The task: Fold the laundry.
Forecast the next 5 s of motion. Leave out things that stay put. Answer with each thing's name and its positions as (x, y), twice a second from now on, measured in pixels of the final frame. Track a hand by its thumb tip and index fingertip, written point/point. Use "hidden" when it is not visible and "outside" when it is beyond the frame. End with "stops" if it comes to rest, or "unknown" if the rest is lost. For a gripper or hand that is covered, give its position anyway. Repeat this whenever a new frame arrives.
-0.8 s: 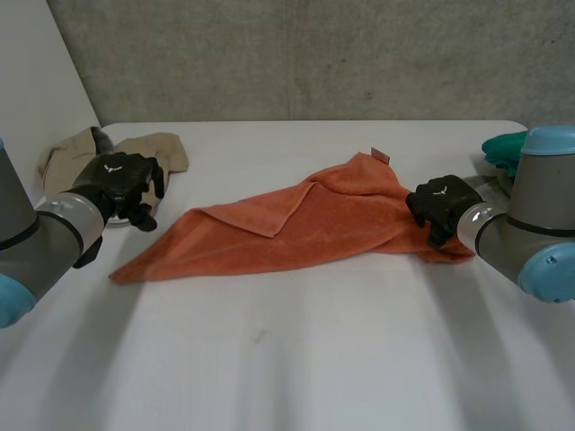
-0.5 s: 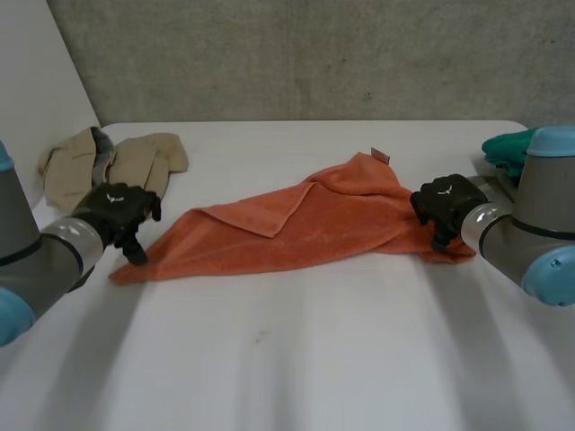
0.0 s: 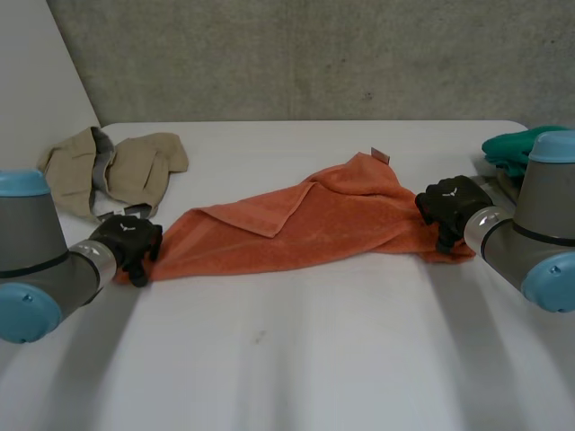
orange towel: (304, 224) (318, 222) (332, 220) (306, 218) (319, 201) (342, 158) (339, 151) (314, 127) (295, 120) (297, 219) (297, 236)
left robot hand: (140, 281)/(154, 258) (137, 247)/(146, 230) (135, 214)/(137, 203) (146, 250)/(174, 184) (242, 253)/(266, 215) (226, 161)/(236, 129) (258, 193)/(280, 136) (233, 149)/(257, 108) (140, 70)/(148, 61) (151, 241)/(157, 227) (147, 263)/(151, 251)
right robot hand: (443, 249)/(428, 224) (451, 236)/(440, 216) (460, 223)/(453, 207) (399, 120)/(388, 103) (375, 71)/(365, 48) outside (334, 11)/(323, 2) outside outside (418, 263)/(398, 216) (450, 307)/(437, 254)

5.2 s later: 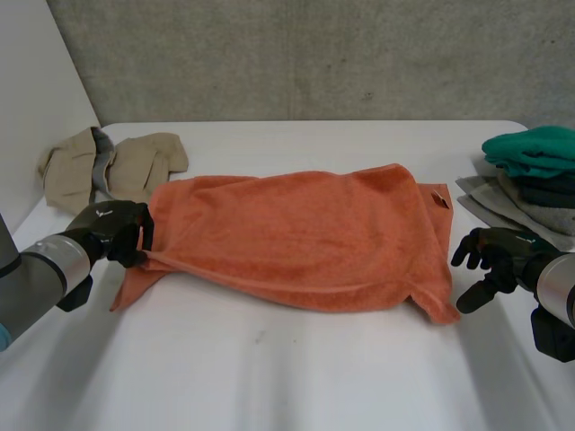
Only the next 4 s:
orange towel: (298, 238) (298, 237) (294, 223) (287, 200) (280, 178) (286, 196) (287, 202) (287, 201) (299, 253)
left robot hand: (143, 259)/(147, 248) (142, 253)/(146, 242) (139, 244)/(143, 232) (135, 232)/(140, 219) (132, 220)/(136, 206) (136, 251)/(143, 228) (130, 250)/(136, 221) (121, 259)/(132, 235) (100, 290)/(118, 267)
right robot hand: (462, 307)/(455, 263) (451, 295)/(444, 265) (448, 268)/(441, 246) (451, 233)/(443, 213) (454, 197)/(444, 181) (468, 244)/(458, 224) (473, 258)/(462, 237) (481, 257)/(470, 238) (530, 287)/(506, 268)

